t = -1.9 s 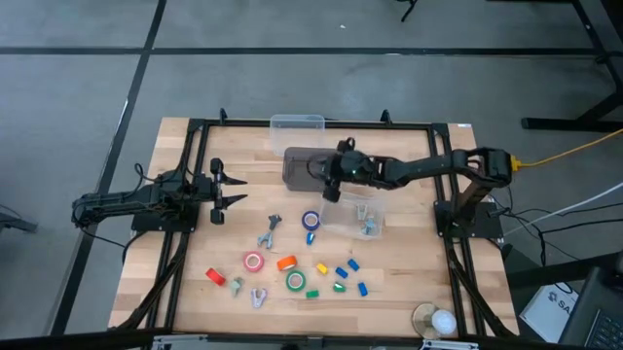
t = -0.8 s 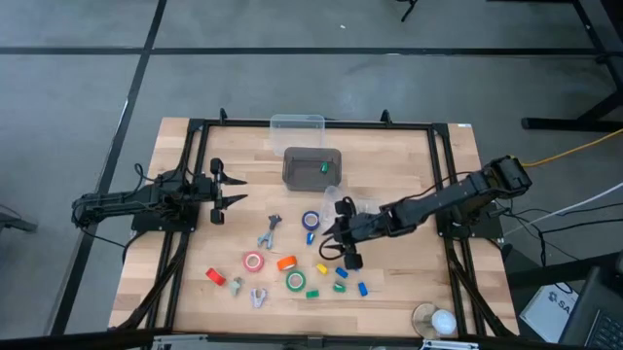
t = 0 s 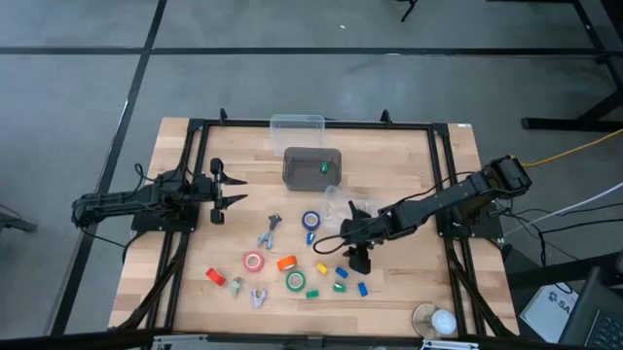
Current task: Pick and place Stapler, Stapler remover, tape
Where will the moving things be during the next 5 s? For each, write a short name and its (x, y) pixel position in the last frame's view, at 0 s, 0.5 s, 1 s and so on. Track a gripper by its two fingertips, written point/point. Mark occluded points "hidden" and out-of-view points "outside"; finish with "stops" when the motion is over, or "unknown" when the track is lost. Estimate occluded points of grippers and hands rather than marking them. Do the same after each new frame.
robot's right gripper: (343, 255)/(344, 245) (343, 256)/(344, 246) (344, 252)/(347, 243) (348, 254)/(352, 244) (352, 265)/(356, 255) (351, 267)/(356, 257) (351, 270)/(356, 257) (349, 268)/(356, 255) (351, 265)/(355, 258) (347, 261)/(349, 256) (340, 256)/(342, 251)

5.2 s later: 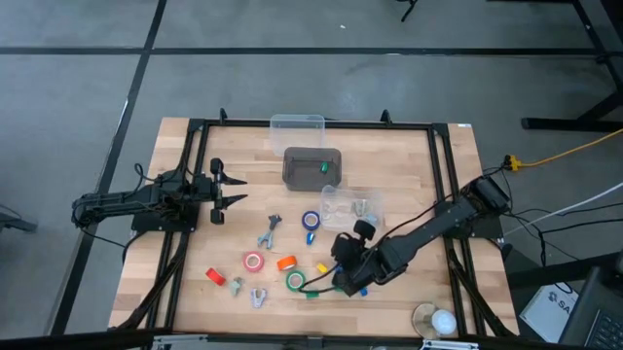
clear plastic container: (352, 210) (352, 210) (352, 210) (352, 210) (352, 210) (352, 210) (352, 210) (352, 210) (351, 218) (349, 236) (349, 242)
gray staple remover: (360, 207) hidden hidden hidden (360, 207) (360, 207) (360, 207) (360, 207) hidden hidden (349, 236)
robot's right gripper: (336, 250)/(338, 245) (321, 219)/(324, 214) (311, 172)/(315, 169) (317, 148)/(321, 146) (325, 157)/(329, 156) (322, 160)/(328, 157) (321, 161)/(330, 156) (327, 191)/(327, 191) (337, 233)/(337, 233) (345, 263)/(347, 262) (349, 266)/(350, 265)

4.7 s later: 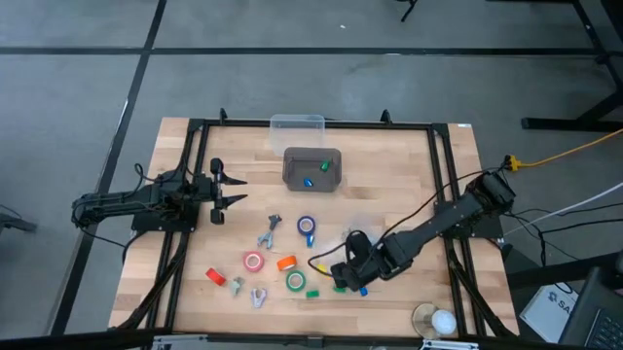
clear plastic container: (349, 241) (349, 242) (349, 243) (352, 230) (359, 209) (364, 200) stops
gray staple remover: (349, 235) (349, 236) (349, 236) (354, 223) (362, 203) (366, 194) stops
light blue staple remover: hidden hidden (367, 241) (372, 229) (379, 210) (382, 203) stops
robot's right gripper: (350, 270)/(351, 270) (346, 270)/(347, 269) (335, 294)/(335, 293) (338, 269)/(338, 268) (344, 232)/(344, 231) (341, 235)/(342, 234) (358, 266)/(359, 265) (376, 281)/(378, 280) (374, 290)/(374, 289) (368, 297)/(374, 290) (363, 301)/(376, 289)

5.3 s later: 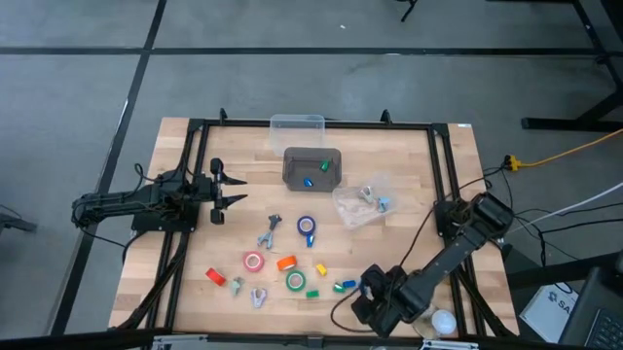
robot's right gripper: (360, 296)/(374, 284) (358, 291)/(372, 281) (363, 285)/(370, 281) (360, 281)/(364, 279) (350, 271)/(354, 268) (330, 241)/(333, 238) (322, 223)/(326, 219) (314, 181)/(320, 179) (316, 159)/(322, 158) stops

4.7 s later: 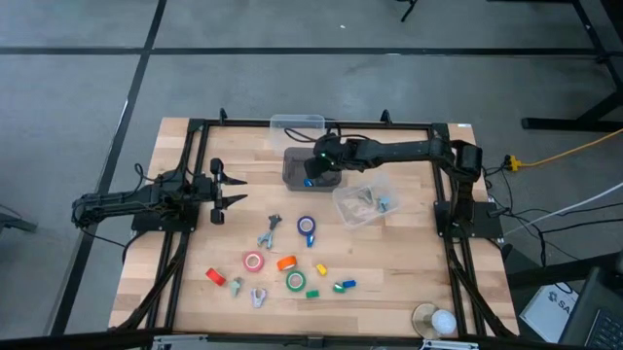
robot's right gripper: (317, 161)/(323, 159) (311, 160)/(323, 156) (314, 174)/(325, 168) (316, 206)/(322, 201) (325, 247)/(329, 243) (349, 286)/(352, 280) (361, 298)/(361, 292) (361, 297)/(360, 291) (355, 293)/(354, 279) (350, 292)/(347, 275) (346, 285)/(345, 274)

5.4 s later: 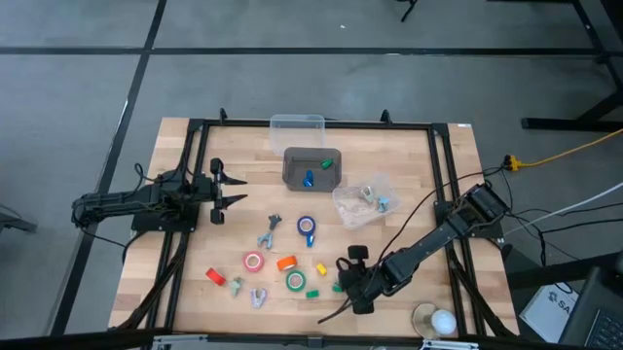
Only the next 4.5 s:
robot's right gripper: (345, 282)/(345, 278) (340, 272)/(341, 268) (332, 257)/(333, 254) (322, 249)/(324, 246) (309, 232)/(311, 229) (299, 204)/(302, 199) (310, 169)/(314, 166) (316, 169)/(320, 166) (314, 170)/(322, 163) (311, 173)/(321, 165)

